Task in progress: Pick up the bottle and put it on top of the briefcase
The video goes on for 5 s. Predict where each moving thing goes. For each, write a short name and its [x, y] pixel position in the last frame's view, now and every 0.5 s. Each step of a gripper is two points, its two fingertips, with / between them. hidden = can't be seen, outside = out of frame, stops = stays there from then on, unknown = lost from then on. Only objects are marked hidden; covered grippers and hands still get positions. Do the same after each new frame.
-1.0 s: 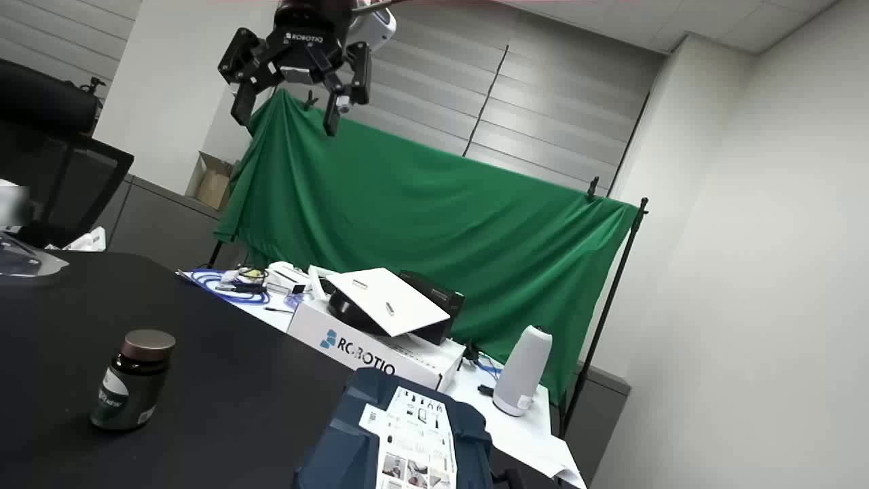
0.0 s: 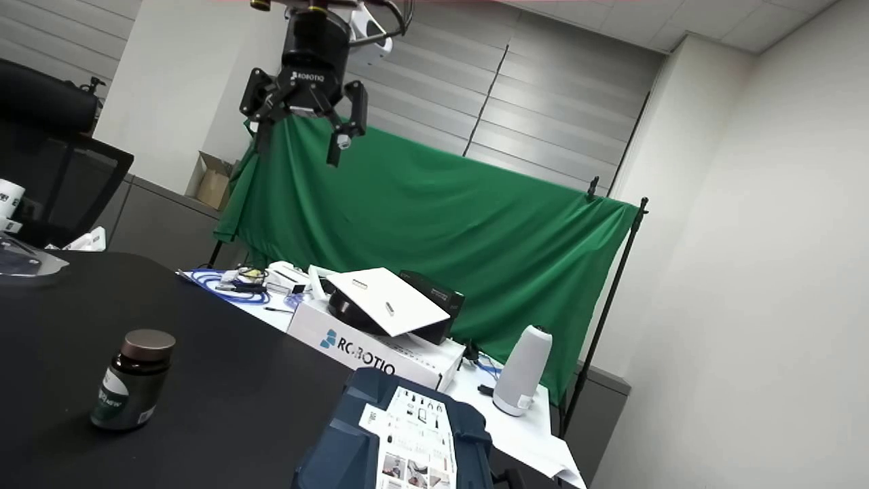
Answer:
dark pill bottle with brown cap: [133, 380] [133, 380] [133, 380] [133, 380] [133, 380] [133, 380] [134, 377] [171, 360] [262, 339] [345, 353] [392, 382]
gripper: [332, 164]/[266, 155] [279, 204]/[221, 189] [258, 228]/[199, 212] [231, 264]/[171, 246] [180, 329]/[118, 306] [174, 349]/[111, 326] [161, 358]/[120, 343] [190, 342]/[152, 328] [291, 312]/[256, 302] [379, 335]/[343, 324] [424, 364]/[389, 353]

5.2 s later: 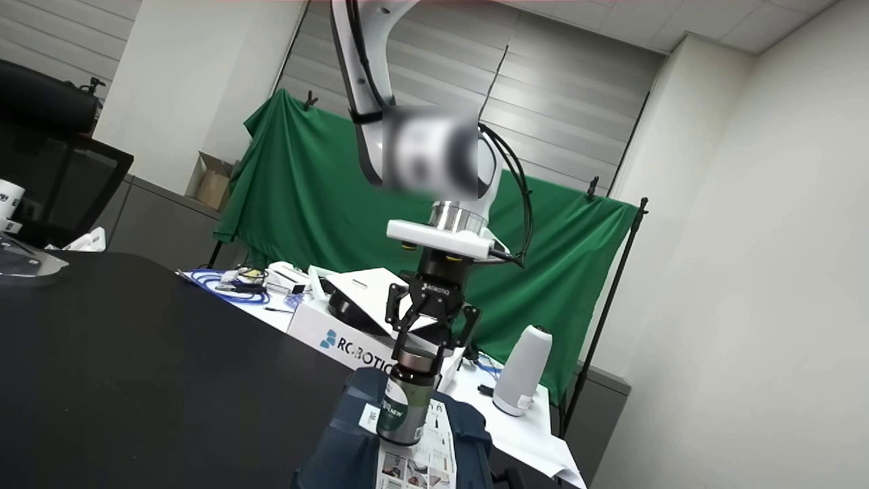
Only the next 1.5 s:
dark pill bottle with brown cap: [410, 394] [421, 419] stops
gripper: [433, 374]/[398, 361] [450, 399]/[415, 382] [459, 399]/[414, 376] [492, 329]/[438, 308]

